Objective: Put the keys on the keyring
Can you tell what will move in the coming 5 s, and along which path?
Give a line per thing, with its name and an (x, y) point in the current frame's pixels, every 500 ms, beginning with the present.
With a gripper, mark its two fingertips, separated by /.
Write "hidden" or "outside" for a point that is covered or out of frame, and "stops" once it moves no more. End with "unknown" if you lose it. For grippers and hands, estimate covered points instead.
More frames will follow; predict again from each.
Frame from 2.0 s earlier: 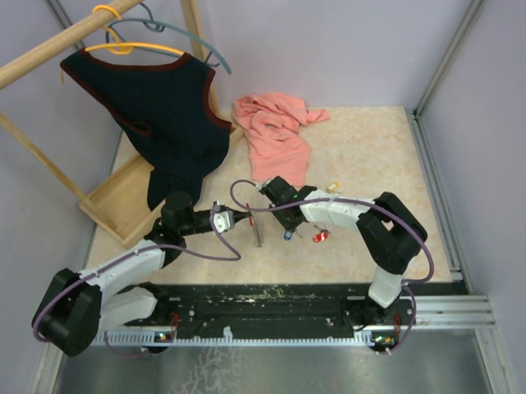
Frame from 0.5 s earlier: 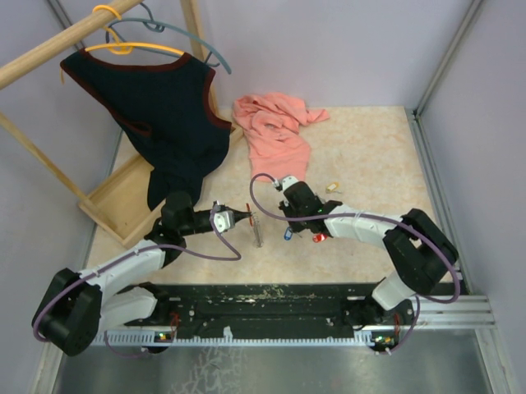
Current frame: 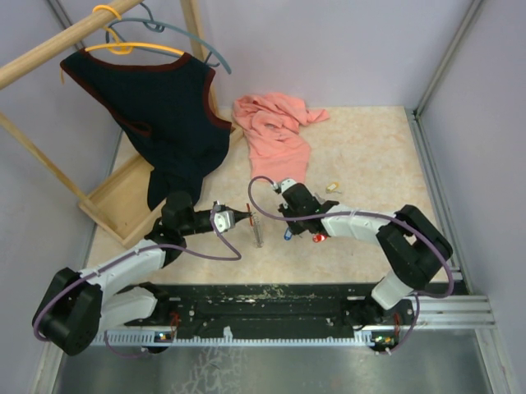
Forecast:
key with blue tag: (290, 234) (287, 232) (286, 233) (286, 234) (286, 234) (286, 234) (286, 234) (285, 231) (281, 221) hidden hidden
robot's right gripper: (290, 226)/(292, 225) (290, 225)/(291, 224) (289, 226)/(290, 225) (287, 225)/(289, 224) (287, 226)/(289, 225) (287, 225)/(288, 224) (288, 226)/(289, 225) (289, 225)/(289, 224) (278, 214)/(279, 213) (270, 213)/(270, 212) (263, 214)/(263, 213)

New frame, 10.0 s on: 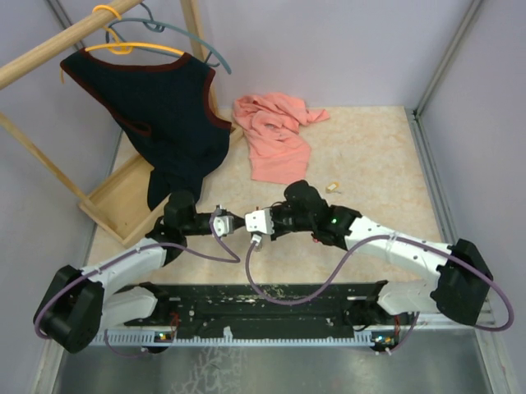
robot's left gripper: (254, 223)/(254, 223) (254, 223)/(254, 223) (255, 222)/(255, 222) (255, 215)/(255, 215) (254, 216)/(254, 216) (254, 209)/(256, 217) (259, 210)/(260, 217) (261, 214)/(261, 214) (259, 211)/(259, 211) (257, 207)/(257, 207) (256, 207)/(256, 208)

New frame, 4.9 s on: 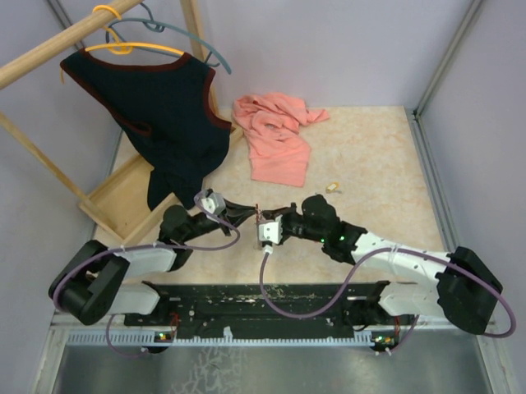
robot's right gripper: (263, 212)/(263, 212) (265, 212)/(265, 212) (265, 213)/(265, 212) (267, 212)/(267, 211) (268, 212)/(268, 211) (266, 210)/(266, 209) (265, 209)/(265, 208) (262, 209)/(262, 208) (266, 214)/(266, 214) (265, 210)/(265, 209) (269, 211)/(271, 203)

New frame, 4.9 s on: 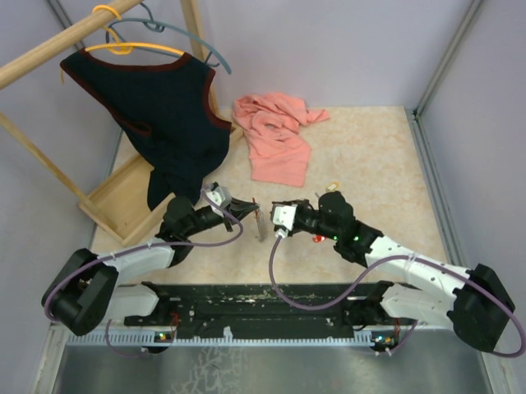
metal keyring with red handle: (258, 221) (257, 222) (258, 221) (258, 222) (258, 227) stops
robot's left gripper: (257, 205)/(257, 205) (257, 205)/(257, 205) (258, 207)/(258, 207) (259, 209)/(259, 209) (260, 212)/(260, 212) (259, 212)/(259, 212) (252, 202)/(255, 208) (245, 209)/(249, 214) (252, 218)/(254, 221) (252, 213)/(255, 216) (254, 211)/(256, 213)
robot's right gripper: (270, 211)/(272, 203) (265, 216)/(266, 207) (263, 210)/(265, 203) (260, 212)/(261, 206) (258, 214)/(258, 210) (258, 211)/(258, 210) (262, 208)/(262, 207) stops

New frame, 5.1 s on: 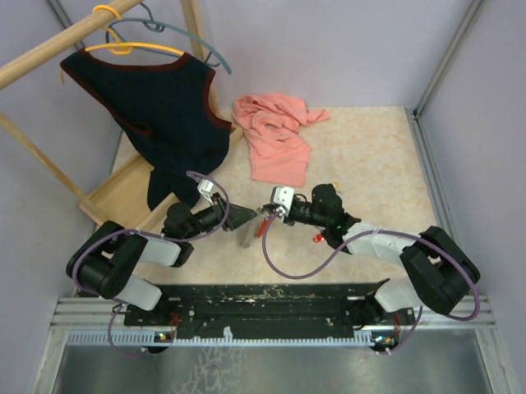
metal keyring with red handle: (255, 228) (256, 229) (255, 228) (267, 222) (276, 225) (279, 226) (279, 226) (275, 227) (260, 231) (262, 223) (278, 214)
key with blue tag: hidden hidden (266, 219) (270, 219) (290, 224) (296, 223) (295, 224) (292, 224) (275, 225) (269, 218) hidden
robot's left gripper: (254, 210)/(256, 212) (255, 209)/(256, 209) (255, 209)/(255, 209) (253, 201)/(253, 201) (254, 204)/(256, 206) (270, 215)/(273, 218) (269, 221)/(272, 223) (269, 220)/(272, 223) (262, 222)/(266, 225) (247, 202)/(252, 207) (245, 195)/(249, 204)
robot's right gripper: (262, 207)/(263, 206) (263, 209)/(263, 208) (263, 208)/(263, 208) (267, 207)/(269, 202) (276, 201)/(283, 193) (299, 213)/(305, 212) (301, 222)/(306, 221) (301, 219)/(302, 219) (279, 220)/(280, 220) (273, 209)/(273, 209) (265, 200)/(265, 199)

